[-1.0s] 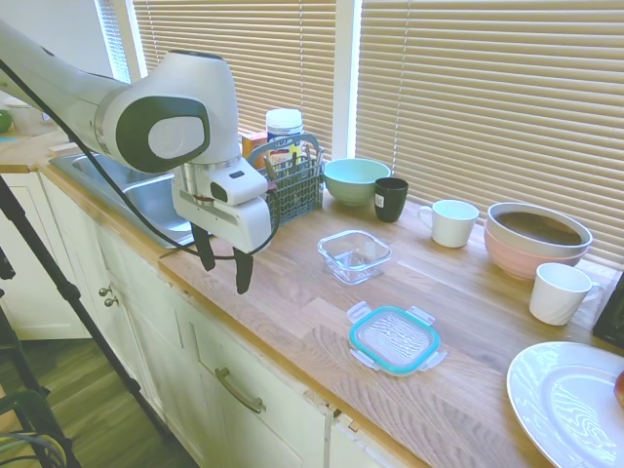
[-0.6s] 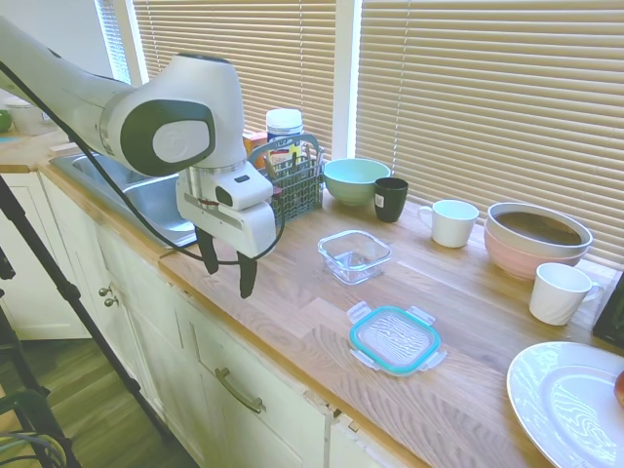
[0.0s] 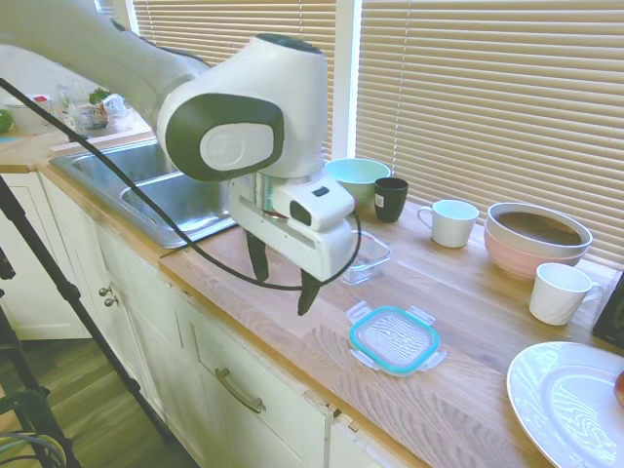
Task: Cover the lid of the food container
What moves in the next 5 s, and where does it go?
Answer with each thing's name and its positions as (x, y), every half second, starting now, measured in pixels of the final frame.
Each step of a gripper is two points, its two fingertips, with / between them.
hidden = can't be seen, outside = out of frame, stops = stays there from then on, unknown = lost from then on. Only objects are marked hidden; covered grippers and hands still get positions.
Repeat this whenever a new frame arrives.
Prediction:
clear lid with teal rim: (395, 339) (395, 339) (395, 339) (395, 339) (395, 339) (388, 334) (381, 330) (375, 328) (373, 327) (374, 316) (374, 283)
gripper: (303, 306)/(267, 278) (366, 319)/(326, 287) (418, 350)/(375, 312) (448, 367)/(406, 328) (436, 359)/(397, 322) (426, 355)/(389, 318) (423, 354)/(392, 323) (413, 352)/(395, 333) (406, 345)/(403, 342) (409, 325)/(409, 325) (390, 251)/(390, 251)

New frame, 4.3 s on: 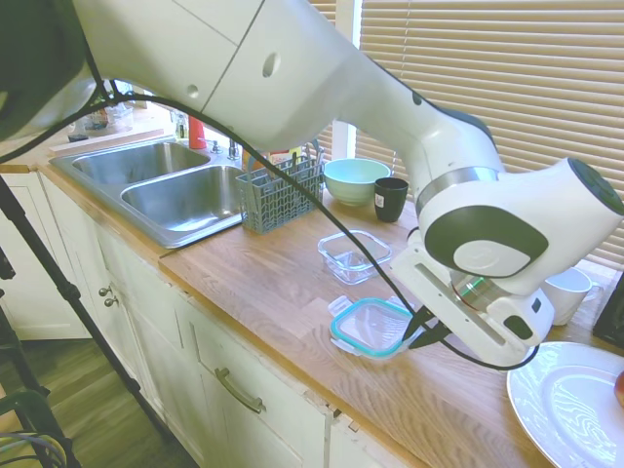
clear lid with teal rim: (373, 327) (374, 294) (374, 262) (376, 240) (371, 231) (361, 229) (356, 228) (355, 230) (354, 236) (357, 240) (359, 242)
gripper: (408, 340)/(408, 339) (397, 272)/(397, 272) (379, 219)/(379, 219) (383, 201)/(383, 201) (375, 189)/(375, 189) (354, 190)/(354, 190) (346, 187)/(346, 187) (341, 193)/(341, 193) (336, 207)/(336, 207) (338, 216)/(338, 216) (339, 217)/(339, 217)

